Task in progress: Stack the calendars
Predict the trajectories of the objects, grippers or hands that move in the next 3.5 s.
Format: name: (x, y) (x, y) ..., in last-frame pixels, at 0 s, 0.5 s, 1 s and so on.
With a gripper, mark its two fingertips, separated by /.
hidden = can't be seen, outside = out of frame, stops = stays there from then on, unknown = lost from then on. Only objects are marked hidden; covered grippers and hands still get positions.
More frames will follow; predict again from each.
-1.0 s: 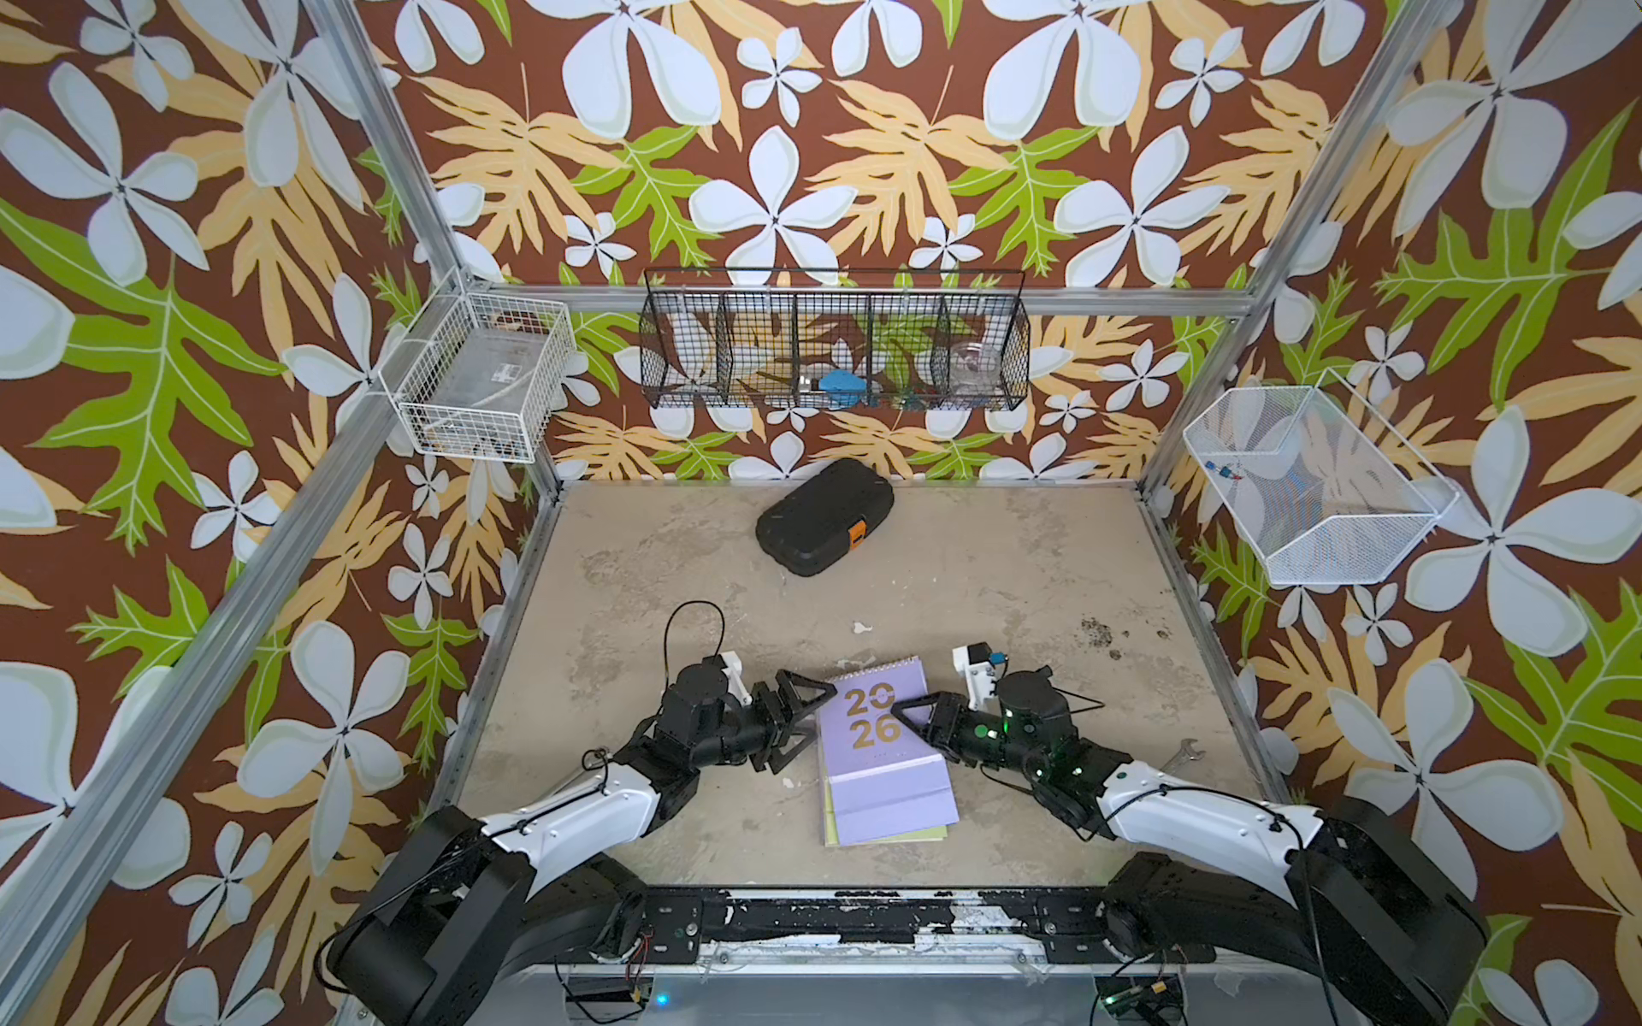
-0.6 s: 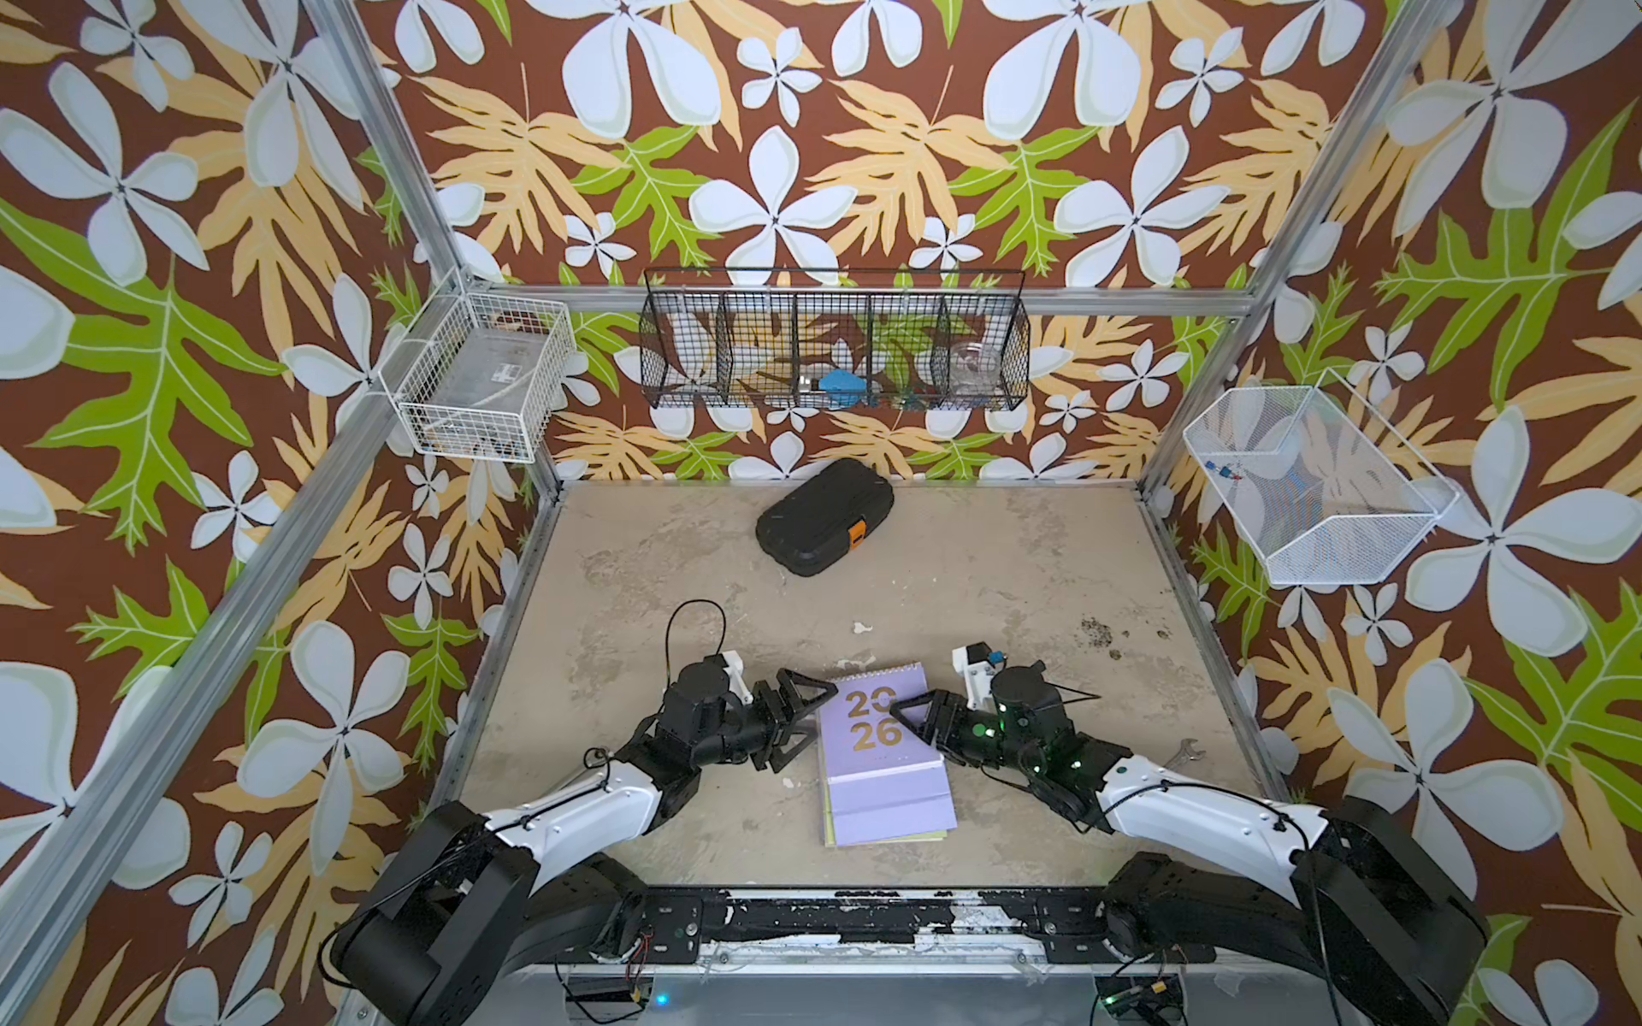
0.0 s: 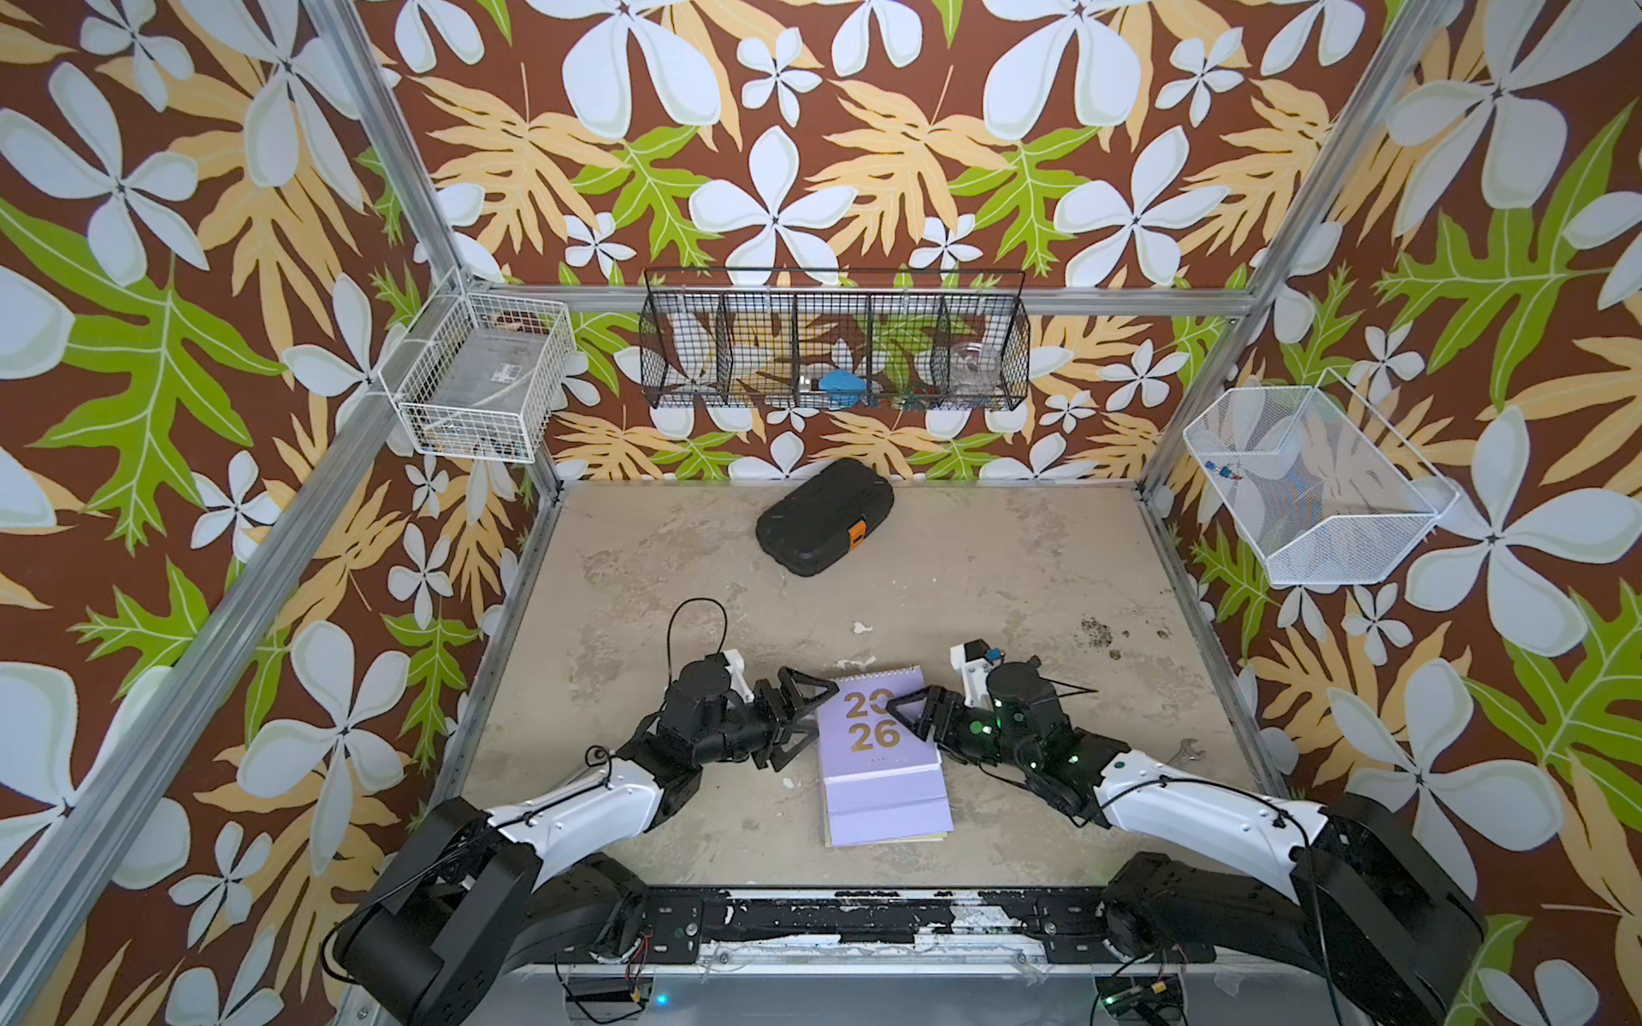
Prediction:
robot's left gripper: (817, 729)/(835, 688) (818, 728)/(837, 686) (818, 725)/(838, 683) (819, 723)/(839, 681) (798, 686)/(821, 642) (668, 610)/(728, 594) (614, 665)/(679, 653) (608, 643)/(673, 632)
robot's right gripper: (889, 706)/(914, 722) (892, 700)/(923, 721) (904, 703)/(942, 726) (909, 704)/(949, 727) (937, 667)/(982, 690) (1039, 625)/(1105, 641) (1084, 639)/(1152, 660) (1074, 633)/(1143, 649)

